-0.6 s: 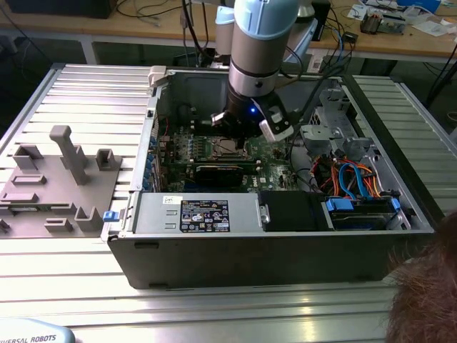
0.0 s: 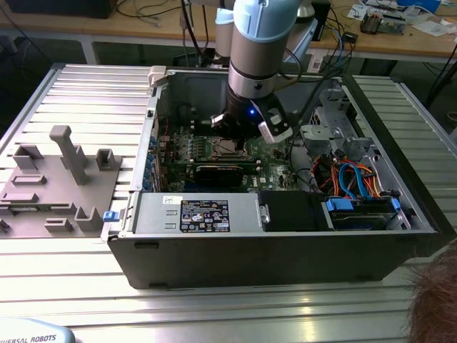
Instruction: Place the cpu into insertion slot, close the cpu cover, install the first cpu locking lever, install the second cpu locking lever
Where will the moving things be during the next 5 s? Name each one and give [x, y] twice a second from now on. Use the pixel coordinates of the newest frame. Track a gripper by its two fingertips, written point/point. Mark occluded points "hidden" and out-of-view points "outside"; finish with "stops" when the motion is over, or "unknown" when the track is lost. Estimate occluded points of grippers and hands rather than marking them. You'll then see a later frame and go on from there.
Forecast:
gripper: [239, 147]/[239, 147] [239, 148]/[238, 148] [238, 149]/[238, 149] [238, 150]/[238, 150] [238, 151]/[237, 151] [237, 153]/[236, 153] [235, 153]/[234, 153] [228, 153]/[228, 153] [219, 153]/[219, 153] [214, 154]/[213, 154] [212, 155]/[211, 155]

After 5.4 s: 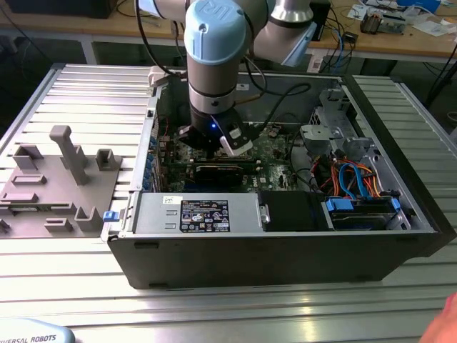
gripper: [210, 156]/[210, 156] [210, 157]/[210, 157] [210, 156]/[209, 156] [210, 156]/[209, 156] [210, 156]/[209, 156] [210, 155]/[210, 155] [215, 154]/[214, 154] [220, 153]/[220, 153] [227, 153]/[227, 153] [227, 151]/[227, 151] [228, 149]/[228, 149]

